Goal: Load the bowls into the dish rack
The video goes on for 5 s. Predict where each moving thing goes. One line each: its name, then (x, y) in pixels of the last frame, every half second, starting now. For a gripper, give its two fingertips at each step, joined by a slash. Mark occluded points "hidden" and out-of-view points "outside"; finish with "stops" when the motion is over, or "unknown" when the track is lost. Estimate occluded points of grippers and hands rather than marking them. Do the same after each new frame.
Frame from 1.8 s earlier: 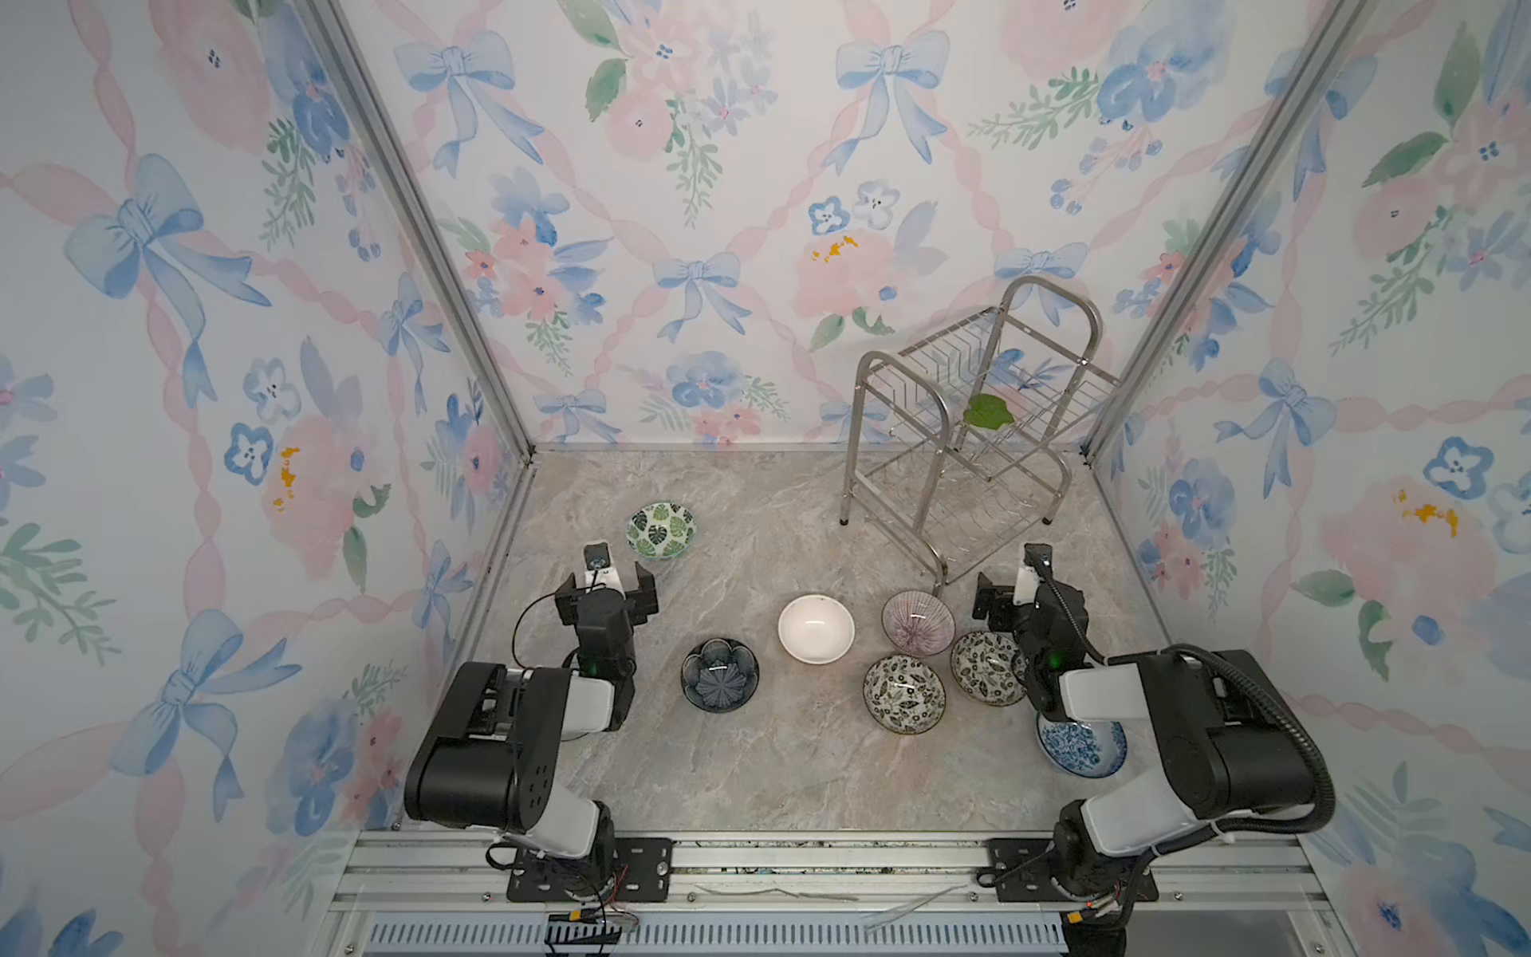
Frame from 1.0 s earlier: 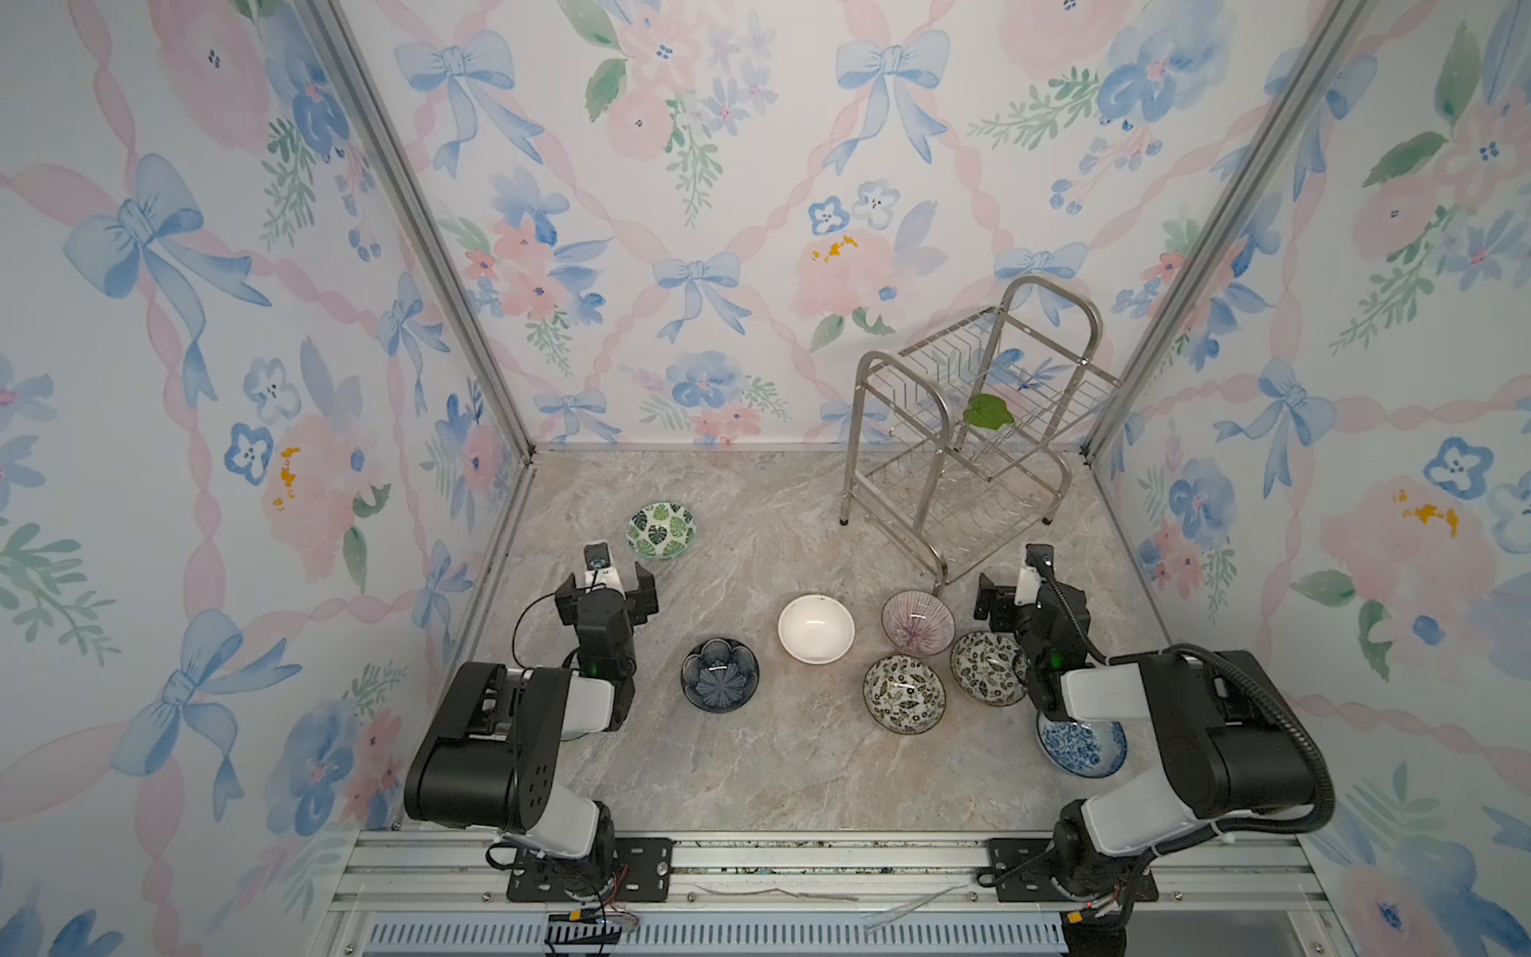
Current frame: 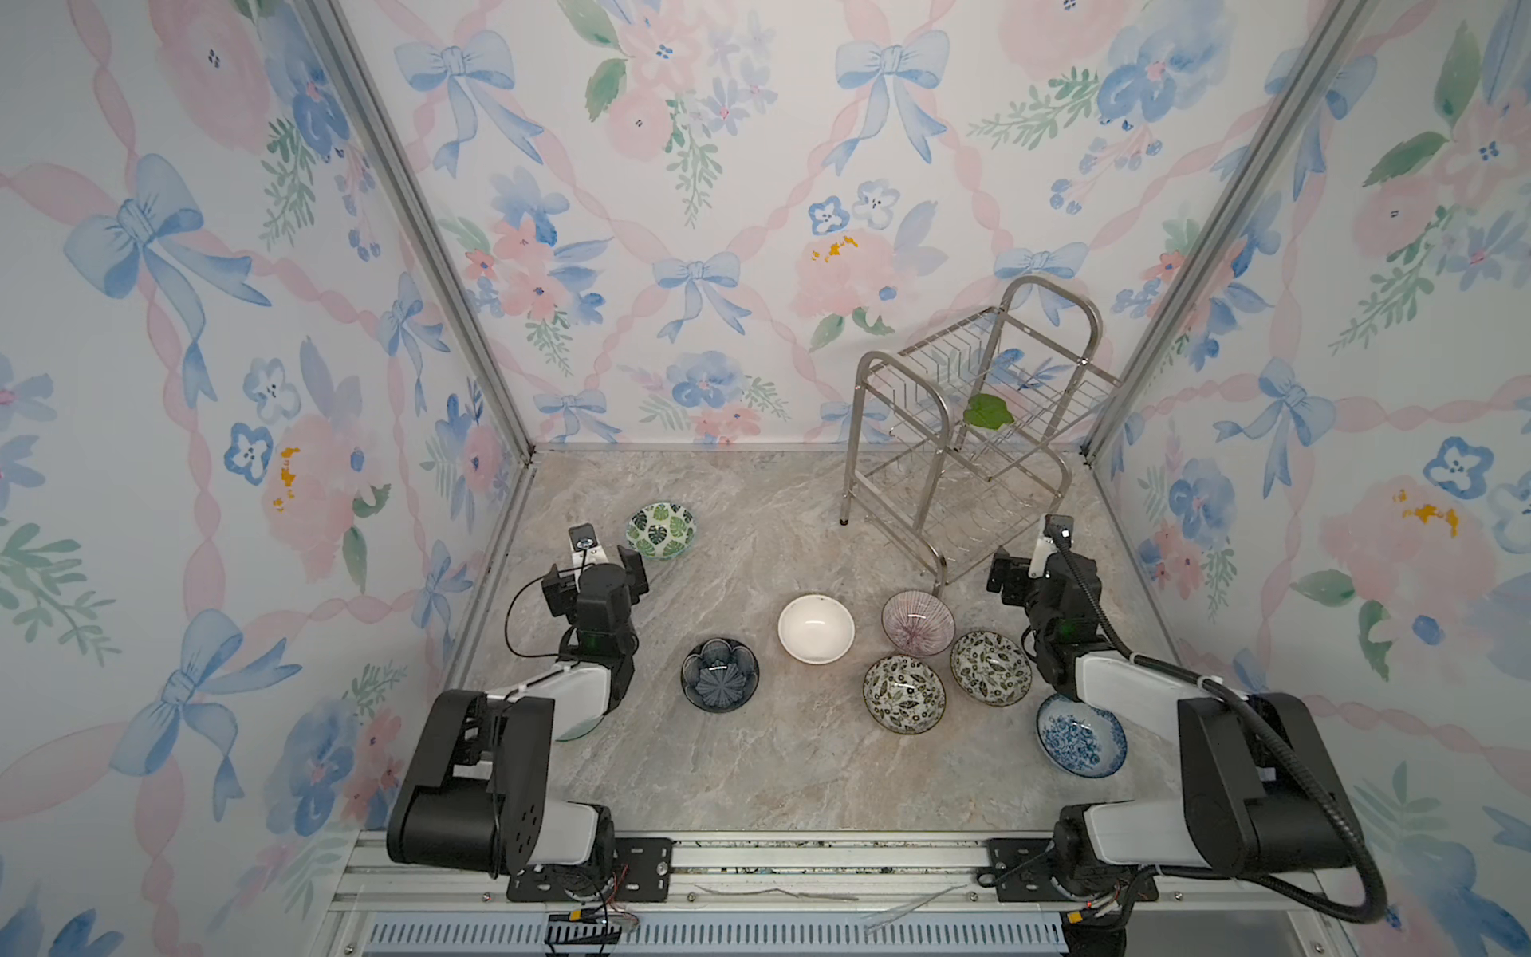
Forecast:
metal two-tier dish rack: (974, 428) (974, 428) (974, 428) (974, 428) (965, 429) (941, 429) (928, 428) stops
robot's left gripper: (559, 566)/(621, 549) (633, 516)/(698, 509) (739, 486)/(801, 502) (775, 520)/(835, 530) (793, 540)/(853, 550) (753, 532)/(815, 534) (723, 537)/(783, 533) (747, 531)/(810, 536) (772, 503)/(834, 514) (803, 517)/(863, 530) (811, 526)/(842, 530)
robot's right gripper: (1000, 550)/(1060, 557) (1048, 547)/(1100, 579) (1002, 534)/(1045, 568) (975, 532)/(1011, 568) (928, 529)/(963, 563) (863, 523)/(898, 554) (850, 531)/(888, 559) (910, 533)/(954, 558) (996, 527)/(1047, 555) (1008, 532)/(1058, 561) (1009, 525)/(1059, 553)

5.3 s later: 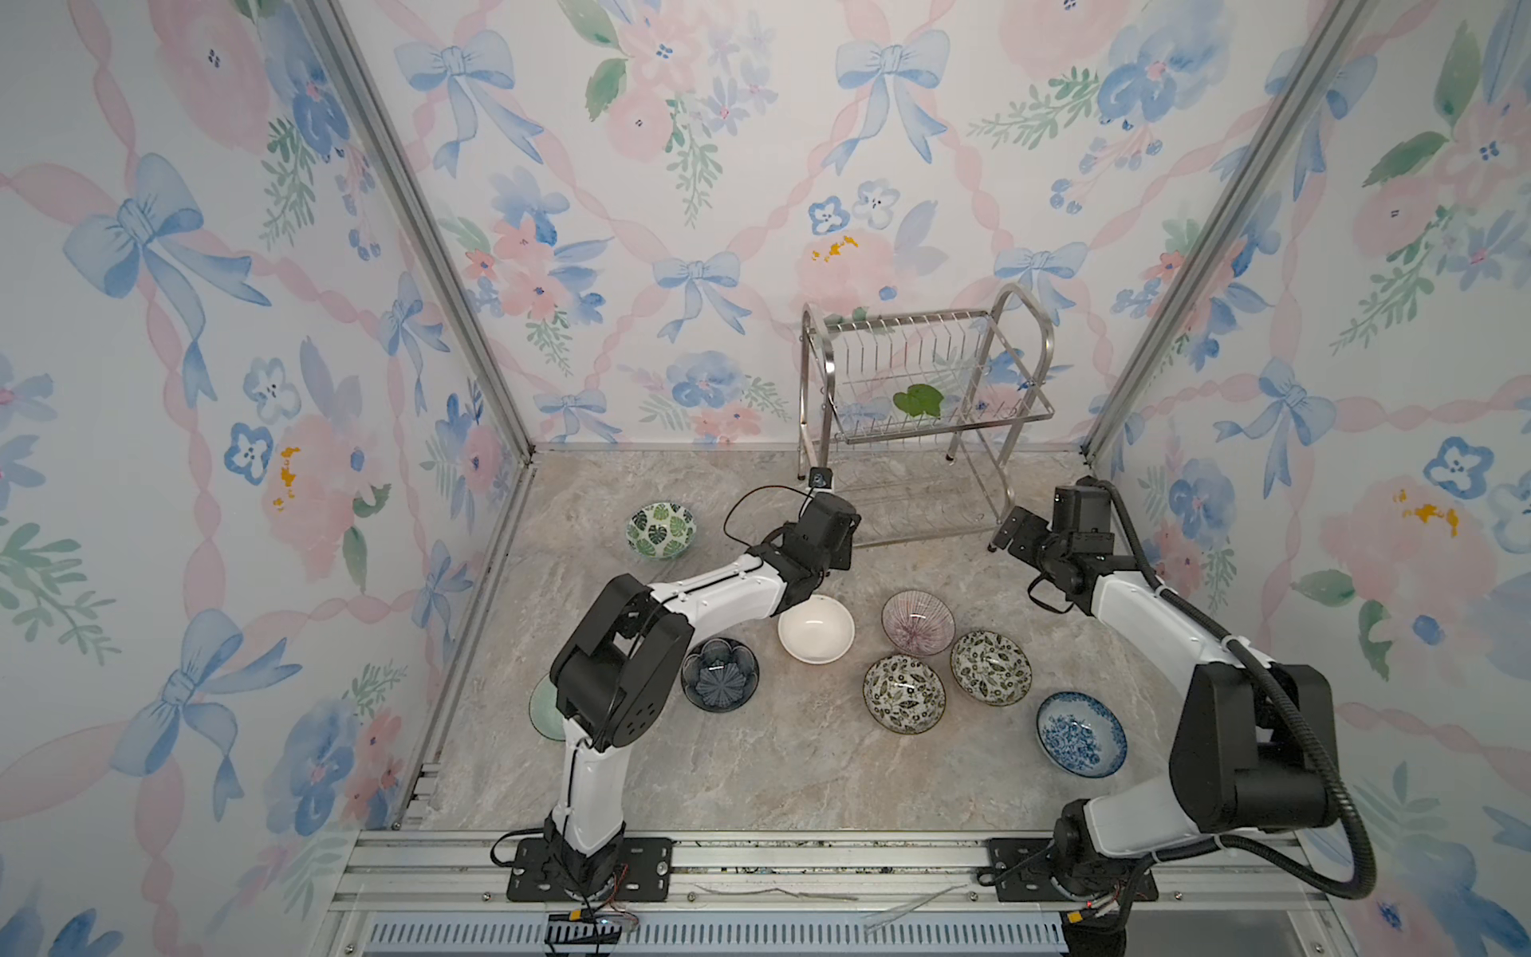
metal two-tier dish rack: (923, 428) (915, 434) (906, 439) (895, 443) (878, 445) (849, 447) (837, 448) stops
robot's left gripper: (821, 526)/(834, 527) (796, 521)/(802, 521) (786, 525)/(792, 526) (776, 531)/(782, 531) (760, 534)/(766, 534) (737, 540)/(743, 539) (727, 541)/(734, 541) (707, 542)/(735, 538) (691, 536)/(749, 526) (655, 567)/(715, 551) (597, 607)/(652, 573)
robot's right gripper: (1007, 525)/(1057, 552) (974, 525)/(1028, 542) (950, 528)/(999, 539) (951, 533)/(987, 540) (948, 536)/(960, 538) (928, 536)/(936, 537) (917, 534)/(925, 535) (911, 535)/(930, 536) (912, 533)/(945, 535) (903, 549)/(960, 551) (871, 566)/(929, 557)

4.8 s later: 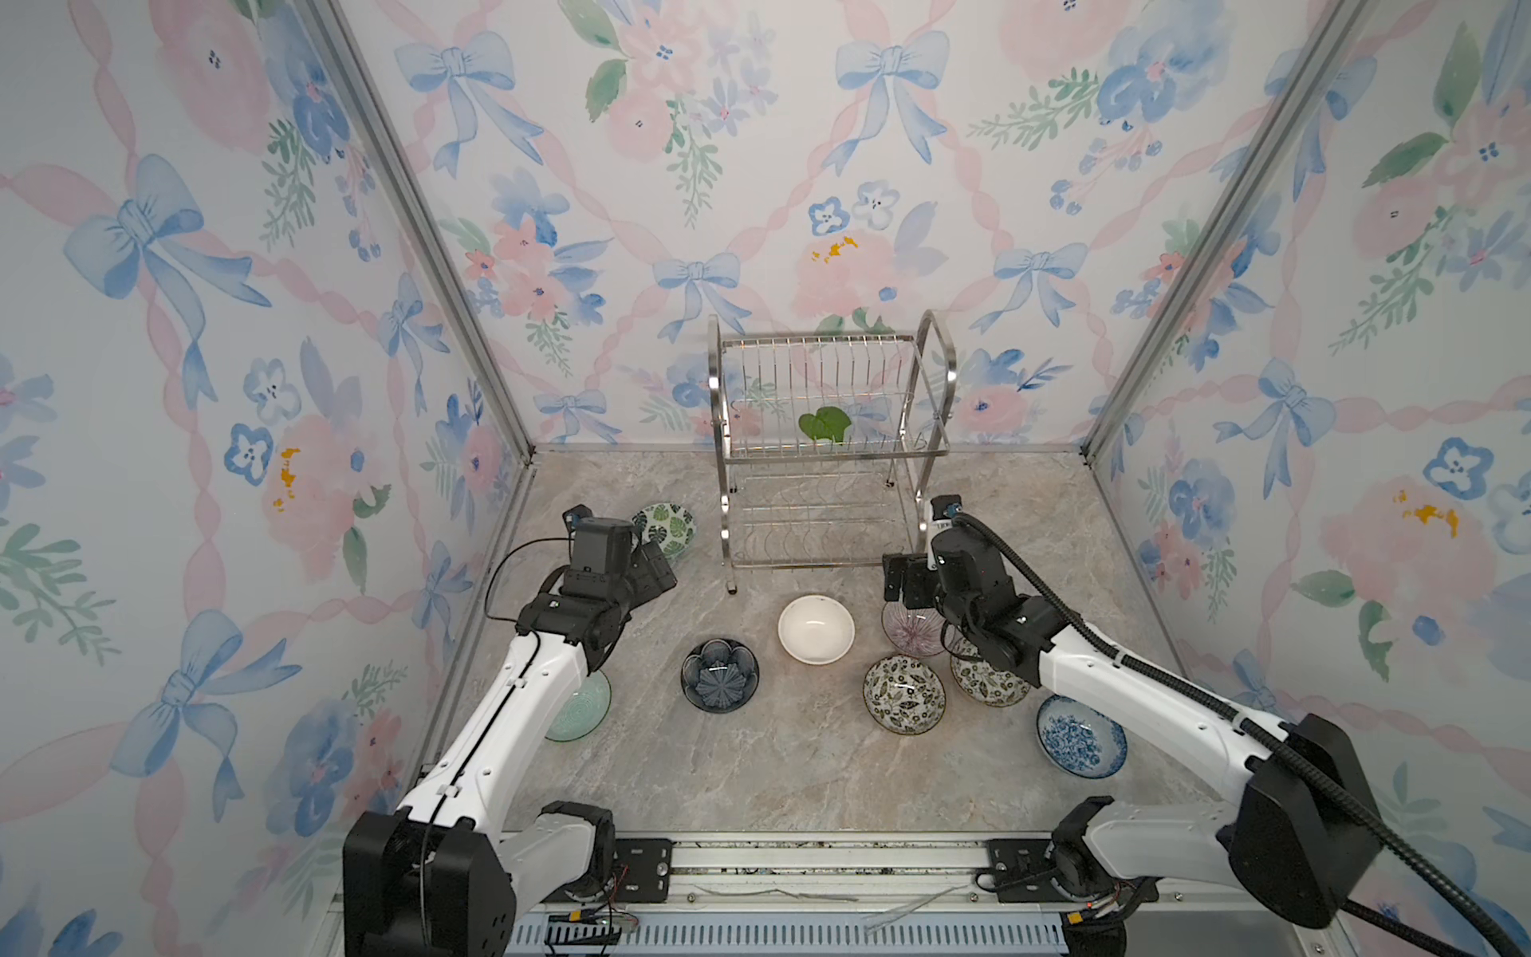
pale green bowl: (569, 703) (569, 703) (570, 702) (571, 687) (576, 679) (569, 683) (550, 686) (600, 645) (639, 619) (646, 614) (653, 610)
robot's left gripper: (602, 590)/(660, 560) (580, 638)/(635, 599) (573, 664)/(626, 626) (595, 673)/(628, 652) (618, 667)/(643, 653) (587, 670)/(615, 652) (581, 671)/(590, 664) (630, 632)/(633, 631) (681, 610)/(686, 610) (664, 592)/(696, 592) (682, 586)/(741, 579)
robot's right gripper: (884, 558)/(943, 554) (853, 580)/(909, 566) (835, 583)/(891, 567) (838, 588)/(894, 572) (844, 586)/(901, 571) (845, 588)/(901, 574) (855, 588)/(911, 577) (860, 585)/(917, 576) (883, 578)/(941, 574) (881, 587)/(939, 584) (813, 596)/(871, 582)

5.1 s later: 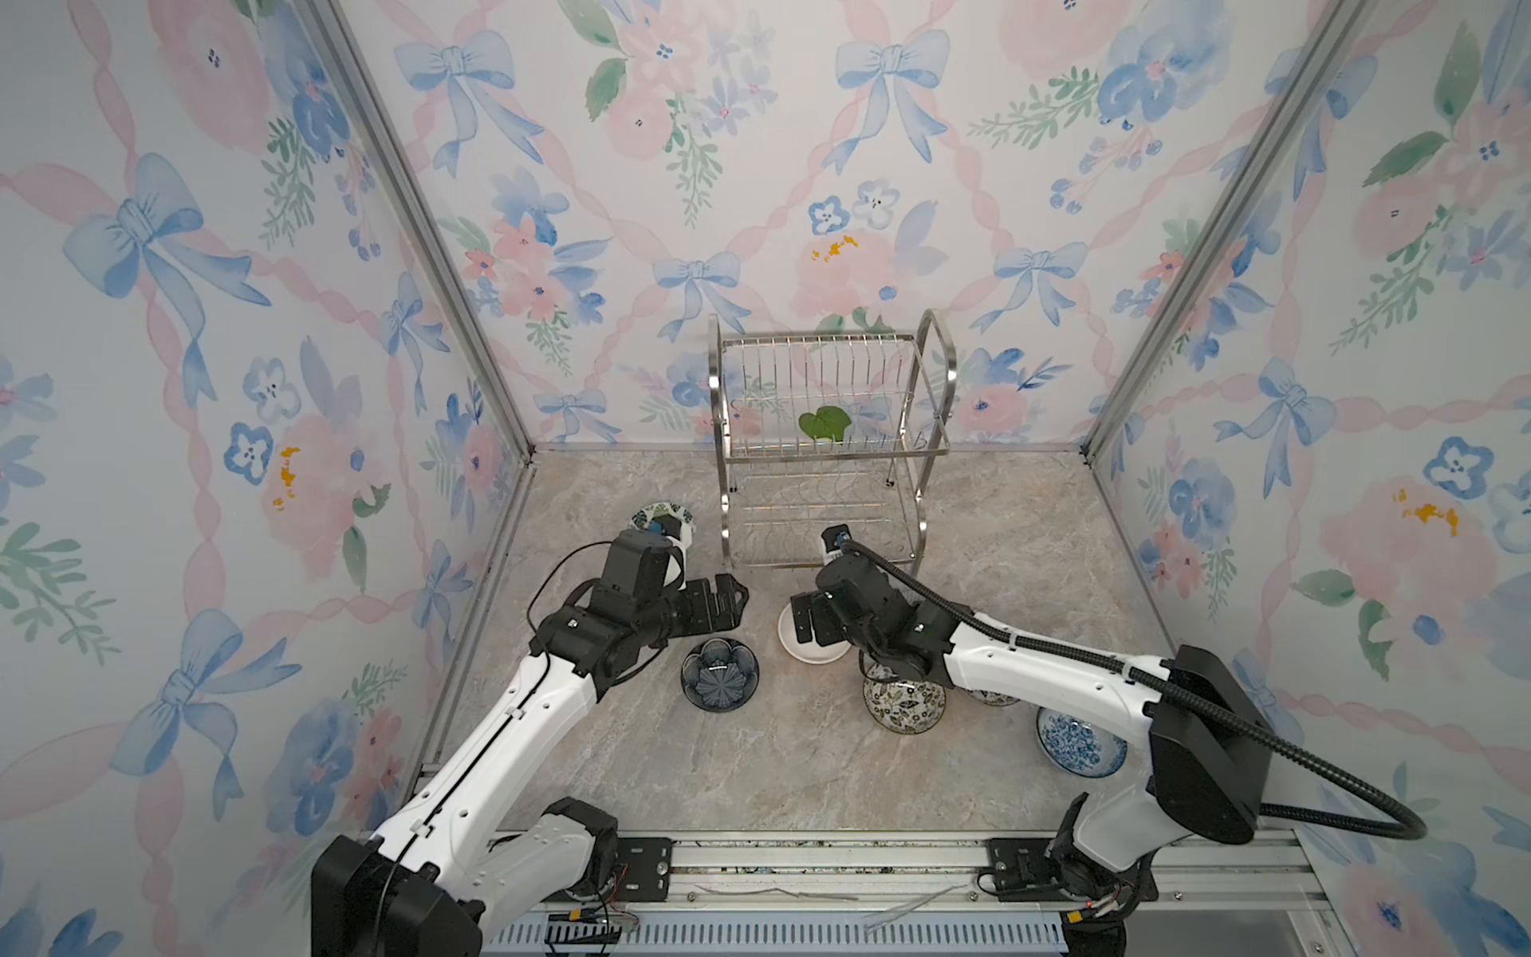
orange bowl with white inside: (816, 629) hidden hidden hidden hidden hidden (835, 586) (827, 544) (813, 523) (799, 509) (777, 494)
robot's left gripper: (691, 603)/(747, 594) (684, 631)/(721, 606) (688, 627)/(723, 605) (687, 627)/(723, 605) (687, 629)/(723, 606) (688, 627)/(725, 604) (702, 601)/(740, 582) (706, 584)/(748, 565) (714, 573)/(758, 554) (723, 565)/(766, 546) (725, 560)/(769, 541)
robot's right gripper: (793, 603)/(850, 587) (767, 633)/(808, 619) (768, 632)/(793, 624) (782, 636)/(792, 633) (788, 630)/(793, 629) (793, 624)/(798, 622) (798, 586)/(802, 585) (796, 542)/(800, 541) (790, 526)/(793, 526) (779, 505)/(782, 505) (767, 485)/(769, 485)

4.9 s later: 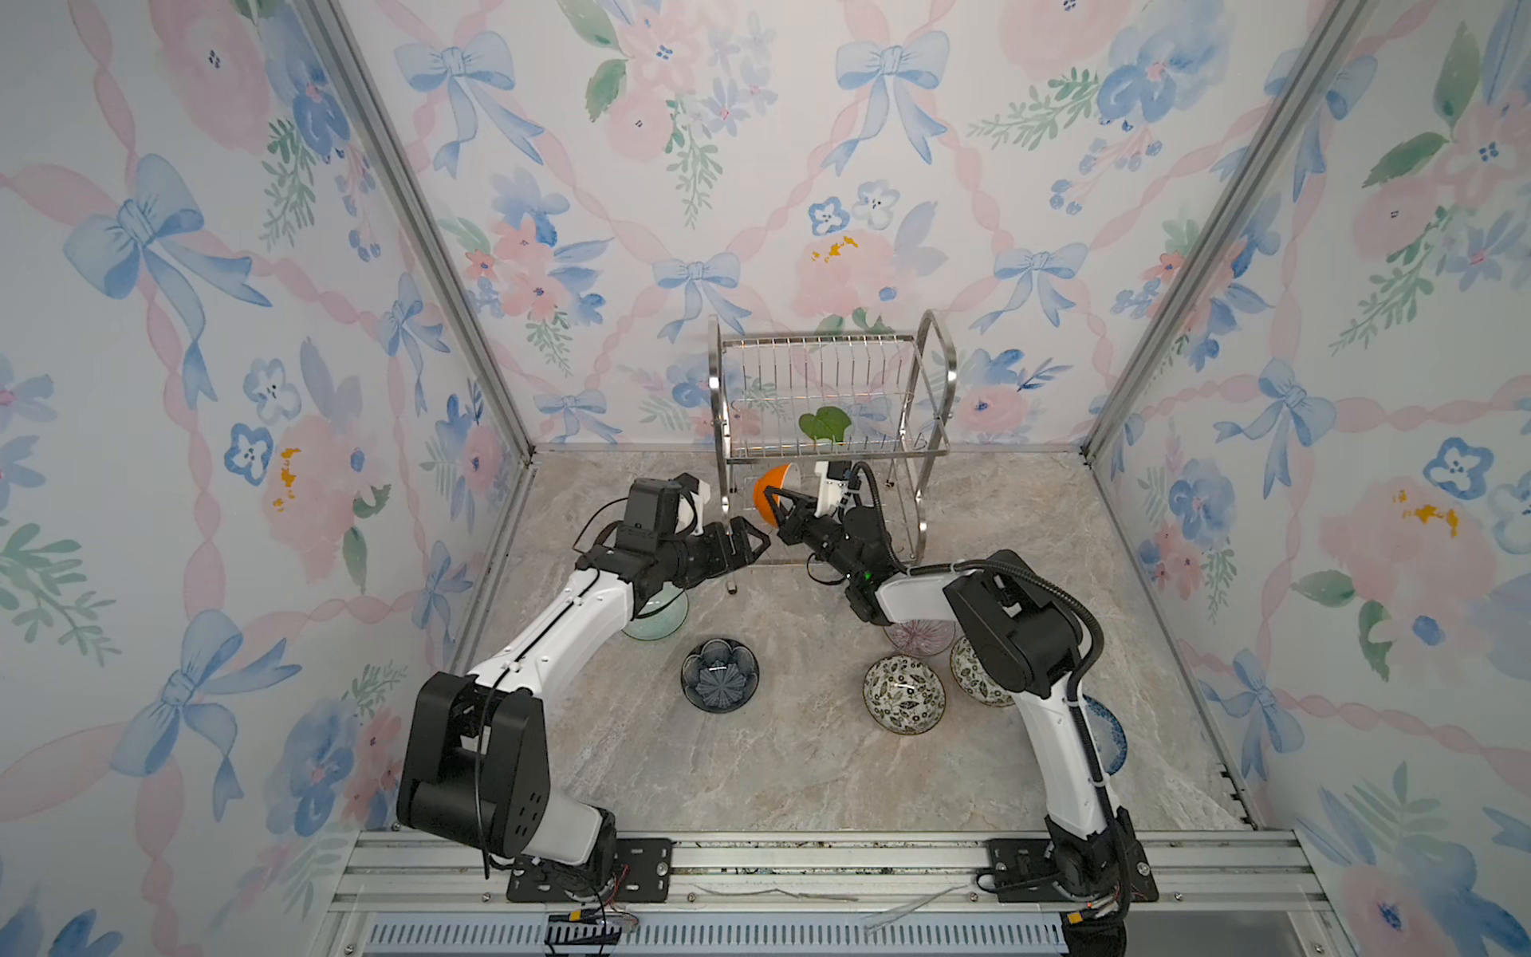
orange bowl with white inside: (780, 495) (766, 489) (759, 481) stops
robot's right gripper: (768, 487)/(770, 487) (760, 473)/(762, 473) (753, 464)/(755, 465) (749, 459)/(750, 460) (746, 455)/(747, 456) (749, 455)/(751, 456) (754, 458)/(755, 459) (754, 463)/(757, 465) (753, 469)/(759, 472) (758, 475)/(764, 479) (766, 478)/(773, 481)

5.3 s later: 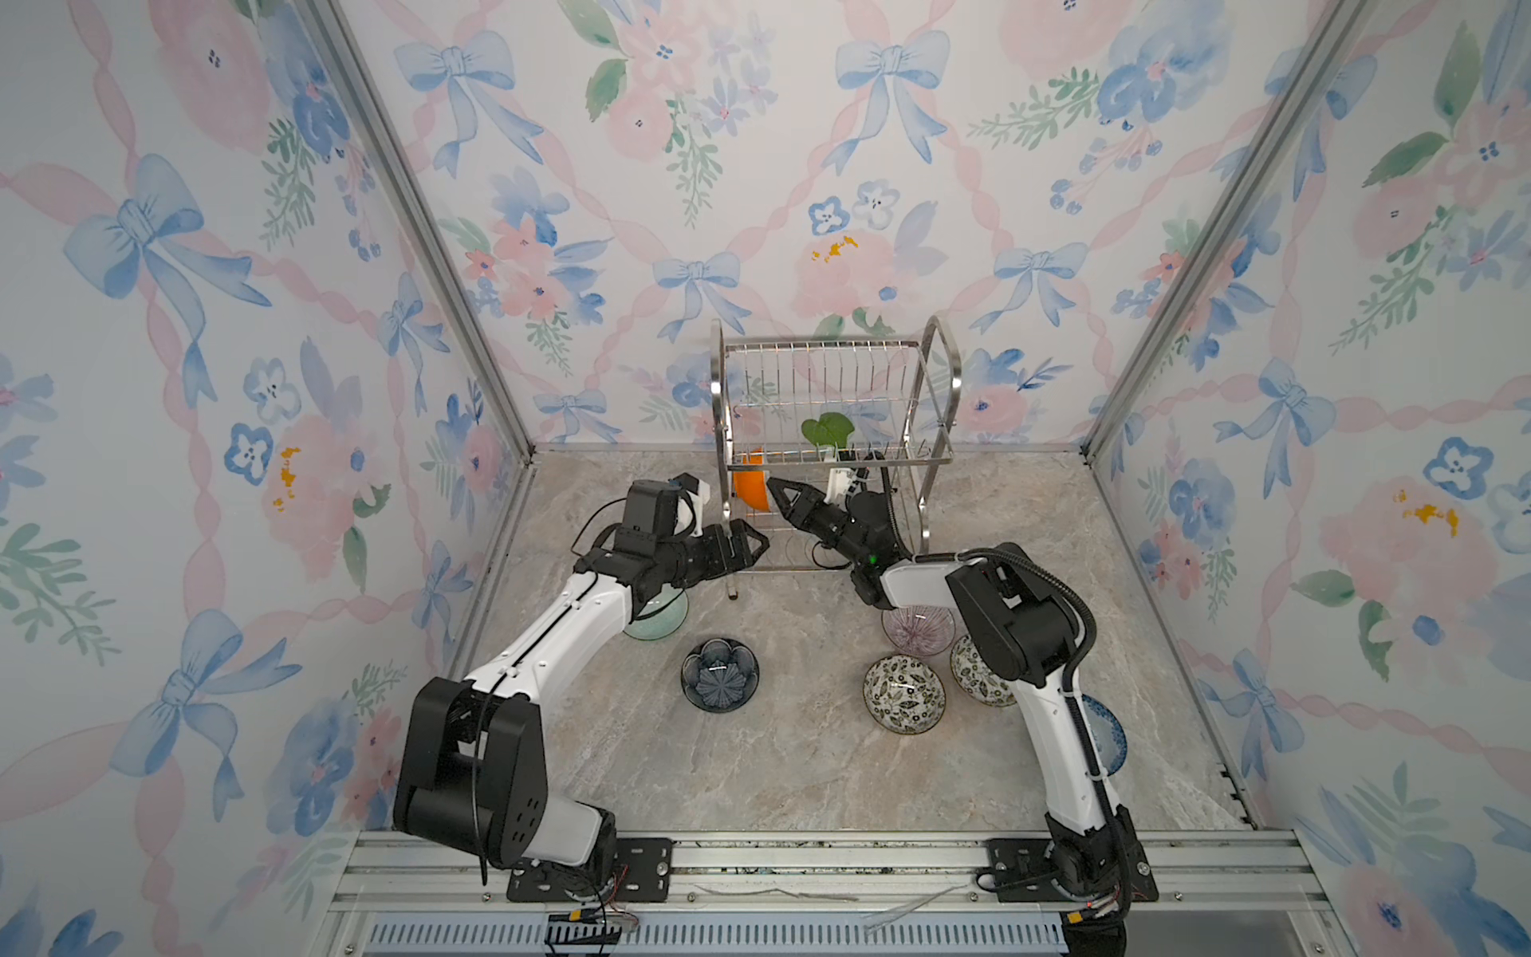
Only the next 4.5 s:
robot's left gripper: (723, 560)/(768, 543) (723, 560)/(767, 544) (721, 568)/(765, 552) (722, 569)/(767, 555) (726, 576)/(770, 566) (752, 586)/(797, 584) (768, 594)/(812, 594) (765, 606)/(809, 605) stops
robot's right gripper: (770, 479)/(778, 483) (776, 490)/(785, 494) (782, 500)/(796, 505) (784, 519)/(809, 523) (794, 532)/(837, 530) (846, 571)/(901, 563) (872, 599)/(930, 591) (867, 610)/(916, 604) (871, 622)/(903, 618) (869, 618)/(888, 615)

